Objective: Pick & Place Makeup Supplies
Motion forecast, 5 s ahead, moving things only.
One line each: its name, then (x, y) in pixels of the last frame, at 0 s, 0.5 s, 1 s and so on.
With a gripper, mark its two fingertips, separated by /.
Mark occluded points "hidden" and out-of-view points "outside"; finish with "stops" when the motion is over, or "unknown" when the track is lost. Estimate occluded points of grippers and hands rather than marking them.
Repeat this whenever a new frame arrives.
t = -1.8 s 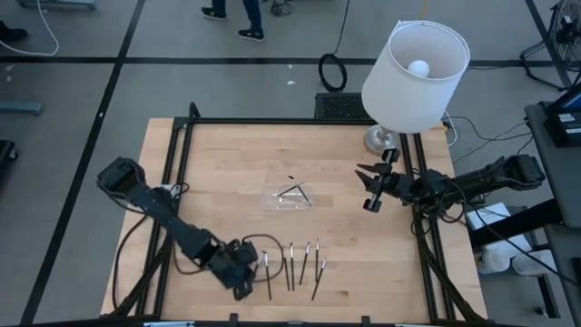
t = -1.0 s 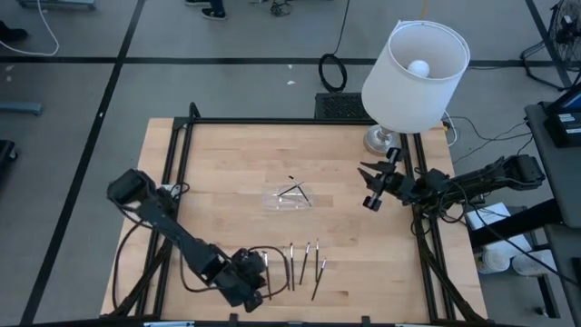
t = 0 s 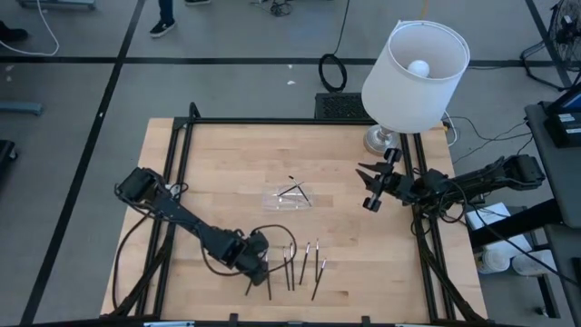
thin black makeup brush: (255, 273) (253, 272) (251, 272) (250, 271) (245, 267) (241, 263) (233, 268) stops
robot's left gripper: (256, 254)/(262, 264) (255, 249)/(261, 259) (249, 250)/(255, 259) (245, 251)/(250, 261) (244, 255)/(246, 260) (242, 258)/(242, 261) (243, 260)/(243, 262) stops

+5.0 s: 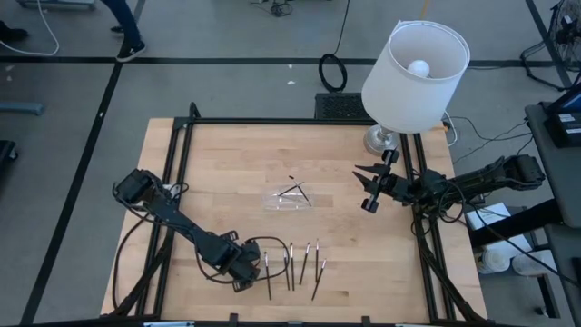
thin black makeup brush: (232, 269) (232, 269) (238, 267) (244, 266) (246, 266) (246, 267) (247, 268) (245, 269) (244, 266) (256, 232) (270, 193)
robot's left gripper: (244, 263)/(244, 264) (243, 266)/(243, 268) (249, 261)/(249, 262) (249, 257)/(249, 257) (264, 255)/(265, 260) (262, 258)/(263, 263) (263, 262)/(263, 263) (263, 262)/(263, 262) (261, 255)/(261, 255) (270, 221)/(270, 221) (284, 165)/(284, 165)

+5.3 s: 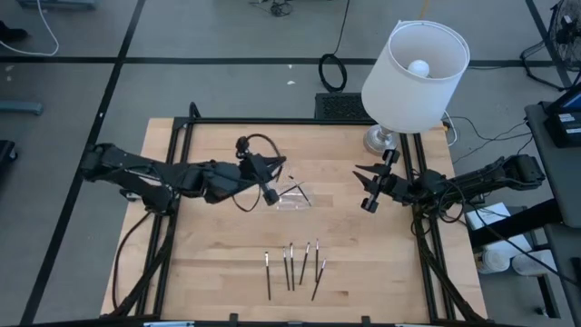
thin black makeup brush: (280, 171) (272, 176) (265, 181) (263, 185) (271, 186) (272, 188) stops
robot's left gripper: (286, 156)/(286, 156) (269, 167)/(269, 167) (260, 174)/(260, 174) (260, 173)/(260, 173) (271, 176)/(271, 176) (275, 178)/(275, 178) (272, 175)/(276, 182) (262, 214)/(263, 217) (261, 215)/(261, 216) (270, 227)/(270, 228) (274, 224)/(274, 226)
robot's right gripper: (354, 169)/(356, 165) (353, 170)/(355, 166) (353, 163)/(355, 160) (353, 163)/(355, 159) (354, 163)/(356, 159) (356, 162)/(358, 158) (356, 161)/(358, 158) (356, 161)/(358, 157) (342, 194)/(342, 193) (339, 202)/(339, 200) (339, 194)/(339, 193)

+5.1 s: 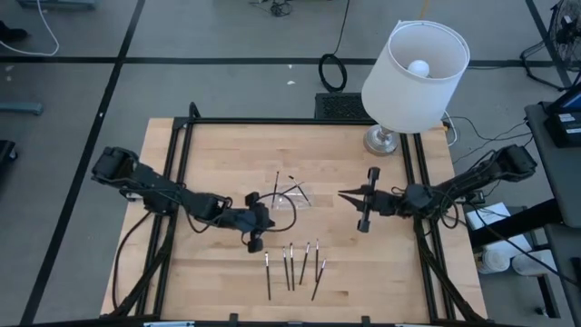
thin black makeup brush: (268, 276) (268, 276) (268, 276) (268, 276) (268, 276) (268, 276) (268, 276) (268, 276) (267, 275) (260, 270) (250, 269)
robot's left gripper: (276, 223)/(276, 225) (275, 234)/(275, 236) (272, 241)/(272, 243) (261, 267)/(261, 267) (270, 268)/(273, 272) (266, 263)/(271, 271) (264, 257)/(269, 264) (264, 255)/(271, 265) (263, 256)/(270, 265) (258, 256)/(261, 259) (244, 264)/(245, 266)
robot's right gripper: (339, 192)/(339, 191) (338, 182)/(339, 180) (339, 178)/(340, 177) (341, 175)/(342, 174) (346, 171)/(347, 170) (345, 172)/(346, 170) (343, 177)/(343, 176) (343, 185)/(343, 184) stops

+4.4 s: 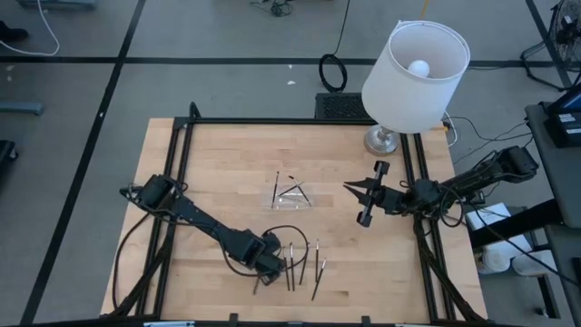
thin black makeup brush: (261, 271) (252, 270) (244, 269) (244, 268) (244, 268) (244, 268) (247, 264) (249, 260) (251, 248) (251, 225) (252, 203)
robot's left gripper: (259, 255)/(263, 261) (248, 263)/(249, 264) (245, 262)/(246, 268) (252, 255)/(254, 261) (262, 255)/(263, 261) (260, 255)/(262, 262) (258, 259)/(259, 265) (260, 260)/(260, 260) (276, 241)/(276, 241) (279, 209)/(279, 209) (252, 175)/(252, 175)

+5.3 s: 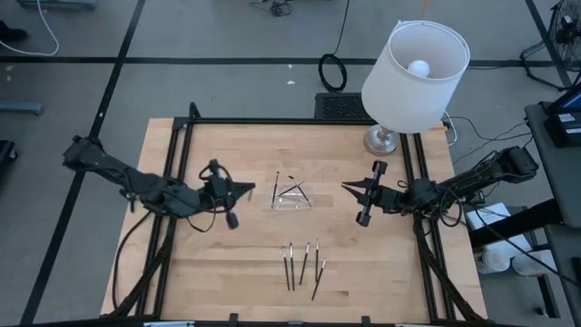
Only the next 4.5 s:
thin black makeup brush: (252, 189) (260, 188) (267, 186) (270, 188) (272, 189) stops
robot's left gripper: (255, 183)/(255, 183) (263, 182)/(263, 182) (270, 177)/(270, 177) (273, 182)/(273, 182) (272, 181)/(274, 184) (266, 215)/(265, 224) (274, 232)/(274, 241) (288, 242)/(288, 250) (287, 262)/(287, 270) (288, 255)/(289, 263)

